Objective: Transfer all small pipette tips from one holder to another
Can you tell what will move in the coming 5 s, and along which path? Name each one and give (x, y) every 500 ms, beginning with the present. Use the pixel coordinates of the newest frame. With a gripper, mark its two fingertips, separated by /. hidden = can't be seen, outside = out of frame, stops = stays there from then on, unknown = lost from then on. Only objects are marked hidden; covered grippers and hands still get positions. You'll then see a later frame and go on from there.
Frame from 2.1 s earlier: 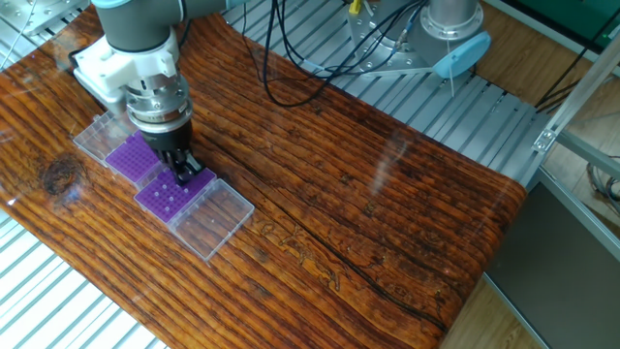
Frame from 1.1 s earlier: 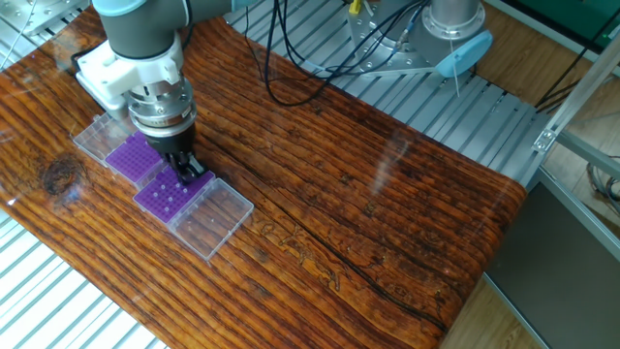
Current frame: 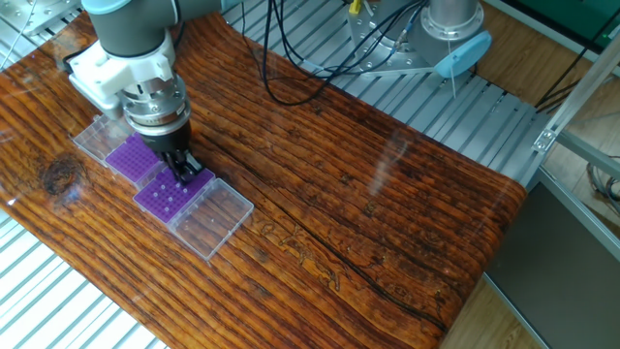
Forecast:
small clear pipette tip: (180, 184) (180, 186) (179, 186) (179, 187) (178, 185) (176, 184) (173, 182) (171, 180) (169, 177) (164, 174) (152, 165)
black robot gripper: (179, 181)/(183, 184) (178, 183)/(182, 187) (178, 185)/(182, 187) (177, 185)/(181, 188) (176, 184)/(180, 186) (173, 182)/(177, 185) (170, 180)/(174, 183) (168, 178)/(172, 181) (166, 175)/(170, 178) (161, 172)/(165, 175) (150, 163)/(153, 166)

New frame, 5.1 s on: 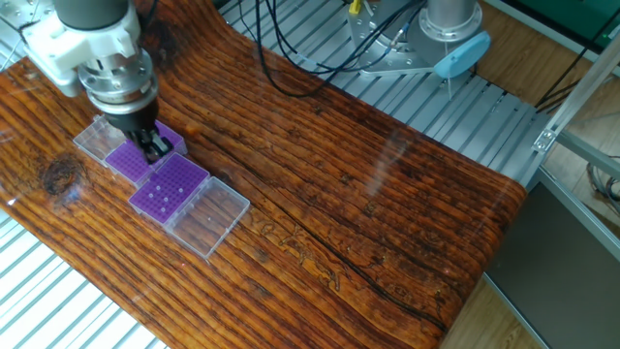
small clear pipette tip: (149, 163) (138, 154) (131, 147) (130, 144) (132, 145) stops
black robot gripper: (147, 161)/(151, 164) (136, 152)/(140, 154) (128, 144)/(132, 147) (127, 141)/(131, 144) (129, 142)/(132, 145) stops

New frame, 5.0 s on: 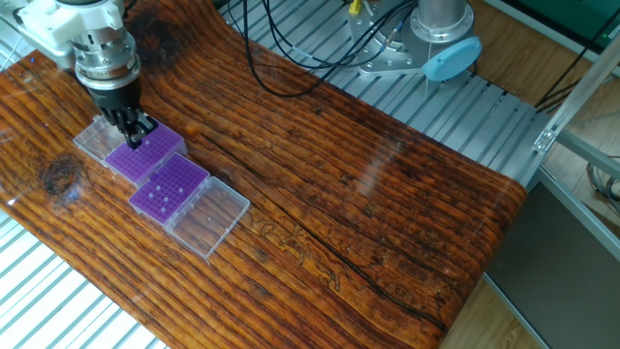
black robot gripper: (130, 146)/(134, 149) (130, 143)/(134, 146) (130, 142)/(134, 144) (131, 142)/(135, 145) (132, 142)/(136, 145) (134, 142)/(138, 145) (135, 142)/(140, 145) (138, 141)/(144, 144) (142, 139)/(148, 143) stops

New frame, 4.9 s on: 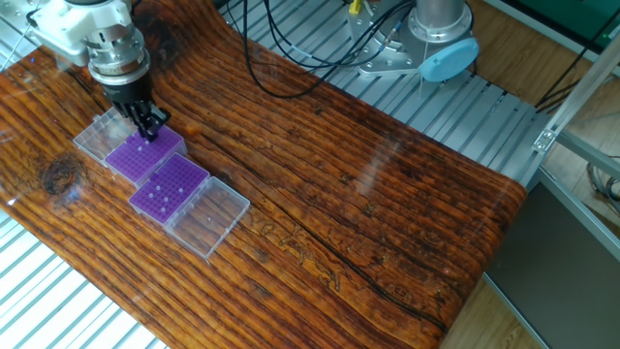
black robot gripper: (143, 137)/(150, 141) (140, 132)/(148, 137) (138, 131)/(146, 136) (136, 133)/(144, 139) (138, 141)/(146, 146) (144, 151)/(152, 157) (150, 161)/(159, 168) (157, 170)/(167, 177) (165, 175)/(174, 182) (168, 178)/(178, 185) (171, 181)/(181, 188)

